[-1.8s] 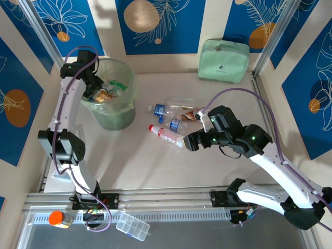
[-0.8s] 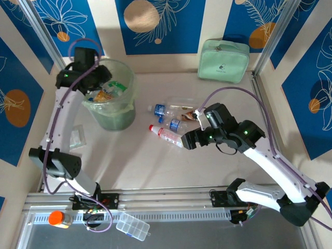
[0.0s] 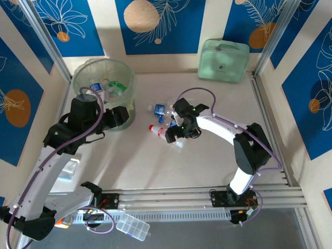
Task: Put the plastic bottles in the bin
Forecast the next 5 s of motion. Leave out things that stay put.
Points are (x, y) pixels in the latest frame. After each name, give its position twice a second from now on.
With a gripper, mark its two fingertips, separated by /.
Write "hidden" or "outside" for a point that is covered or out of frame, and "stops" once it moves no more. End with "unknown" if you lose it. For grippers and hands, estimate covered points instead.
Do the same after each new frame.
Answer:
clear bottle with red cap and red label: (168, 136) (167, 138) (164, 141) (161, 132) (166, 114) (174, 98) (175, 98) (168, 95) (129, 77) (110, 75) (110, 80)
robot's left gripper: (117, 115)/(127, 112) (116, 122)/(126, 119) (113, 124)/(124, 121) (117, 119)/(129, 116) (147, 110)/(155, 104) (170, 99)/(174, 97) (179, 97)/(180, 96) (179, 97)/(180, 96) (127, 72)/(129, 68) (98, 70)/(101, 64) (107, 79)/(110, 73)
robot's right gripper: (171, 140)/(187, 136) (164, 147)/(178, 140) (164, 151)/(172, 146) (162, 148)/(170, 144) (163, 130)/(169, 126) (167, 115)/(172, 114) (167, 115)/(172, 113) (168, 116)/(177, 113) (173, 117)/(184, 112) (177, 122)/(189, 117) (179, 125)/(191, 121)

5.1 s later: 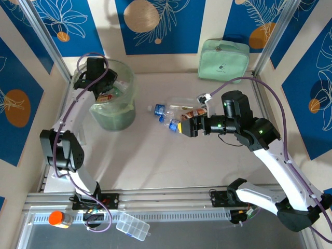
robot's left gripper: (109, 81)/(112, 76) (107, 83)/(114, 71) (100, 79)/(108, 66) (129, 93)/(142, 88) (117, 116)/(131, 113) (107, 124)/(122, 121) (103, 126)/(119, 123) (102, 128)/(117, 125) (127, 121)/(139, 120) (156, 104)/(162, 103) (172, 105)/(174, 106)
robot's right gripper: (179, 125)/(191, 120) (178, 125)/(191, 120) (181, 121)/(195, 117) (182, 126)/(198, 125) (177, 126)/(192, 124) (171, 123)/(186, 119) (165, 131)/(176, 126) (162, 138)/(169, 134) (160, 131)/(166, 127) (166, 130)/(172, 126) (169, 129)/(175, 125)

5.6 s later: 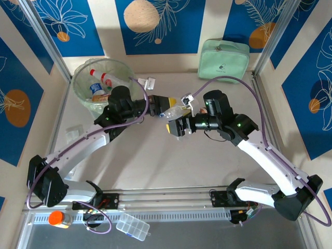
clear bottle with blue cap and blue label: (174, 119) (134, 86) (113, 69) (112, 68) (113, 68) stops
brown coffee bottle: (193, 115) (193, 115) (193, 115) (193, 115) (193, 115) (193, 115) (193, 115) (193, 115) (193, 115) (193, 119) (192, 124)
robot's left gripper: (173, 100)/(174, 100) (119, 61)/(123, 61) (93, 60)/(96, 56) (96, 62)/(97, 58) (95, 66)/(101, 54) (100, 62)/(110, 51) (139, 99)/(152, 97) (119, 116)/(132, 115) (115, 123)/(129, 122) (117, 123)/(130, 122) (126, 122)/(141, 122)
robot's right gripper: (168, 125)/(180, 118) (174, 123)/(187, 116) (175, 125)/(188, 118) (175, 128)/(188, 122) (176, 128)/(189, 121) (185, 116)/(200, 114) (203, 113)/(214, 124) (203, 111)/(209, 123) (200, 107)/(206, 119) (201, 112)/(206, 120) (199, 115)/(205, 122)

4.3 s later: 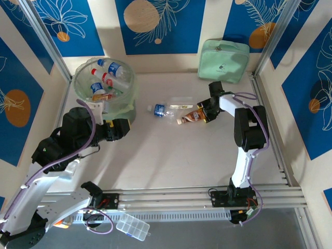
brown coffee bottle: (193, 117) (193, 122) (190, 127) (184, 130) (180, 126) (178, 125) (177, 124) (157, 113) (132, 100) (107, 87) (105, 87)
robot's left gripper: (115, 123)/(129, 122) (122, 122)/(136, 122) (137, 124)/(152, 124) (161, 125)/(173, 129) (173, 122)/(183, 126) (179, 117)/(186, 120) (180, 117)/(185, 120) (156, 96)/(162, 96) (97, 65)/(104, 59) (88, 82)/(91, 74) (95, 87)/(99, 75)
robot's right gripper: (200, 110)/(205, 119) (201, 113)/(206, 121) (196, 117)/(202, 124) (186, 116)/(193, 121) (182, 109)/(188, 114) (179, 108)/(184, 112) (177, 107)/(186, 113) (192, 101)/(204, 110) (194, 106)/(208, 114) (194, 109)/(208, 115) (193, 109)/(208, 114)

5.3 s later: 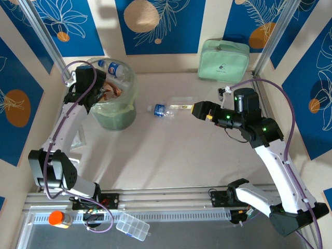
clear bottle with white cap and blue label: (165, 111) (165, 111) (165, 111) (165, 111) (165, 112) (164, 112) (168, 119) (174, 131) (179, 141) (180, 143) (179, 133)
robot's left gripper: (94, 90)/(100, 75) (94, 85)/(104, 72) (114, 104)/(130, 98) (94, 117)/(111, 112) (95, 120)/(111, 116) (89, 123)/(107, 119) (97, 123)/(115, 122) (115, 128)/(130, 129) (119, 125)/(135, 127) (121, 125)/(136, 125) (125, 124)/(140, 125)
robot's right gripper: (193, 109)/(208, 114) (191, 109)/(206, 115) (182, 109)/(194, 122) (172, 108)/(178, 123) (170, 106)/(173, 121) (170, 109)/(173, 120) (173, 114)/(178, 124) (177, 132)/(187, 138) (181, 136)/(192, 147) (183, 137)/(192, 151) (182, 133)/(188, 141)

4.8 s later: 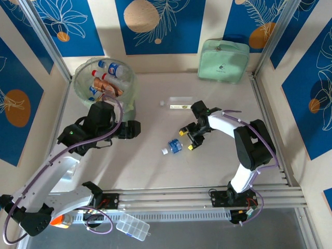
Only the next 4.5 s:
clear bottle with white cap and blue label: (180, 143) (176, 118) (173, 110) (170, 114) (170, 114) (168, 114) (163, 116) (133, 96) (99, 79) (95, 83)
robot's left gripper: (123, 125)/(139, 126) (130, 117)/(149, 121) (155, 112)/(169, 116) (170, 114)/(179, 120) (169, 110)/(178, 118) (169, 112)/(176, 118) (167, 115)/(172, 119) (141, 97)/(149, 98) (88, 85)/(95, 79) (81, 87)/(87, 80)
robot's right gripper: (183, 137)/(190, 147) (179, 114)/(186, 122) (172, 100)/(180, 103) (172, 102)/(177, 104) (171, 102)/(176, 103) (171, 105)/(176, 105) (167, 109)/(179, 109) (183, 112)/(201, 115) (188, 121)/(206, 123) (188, 125)/(207, 127)

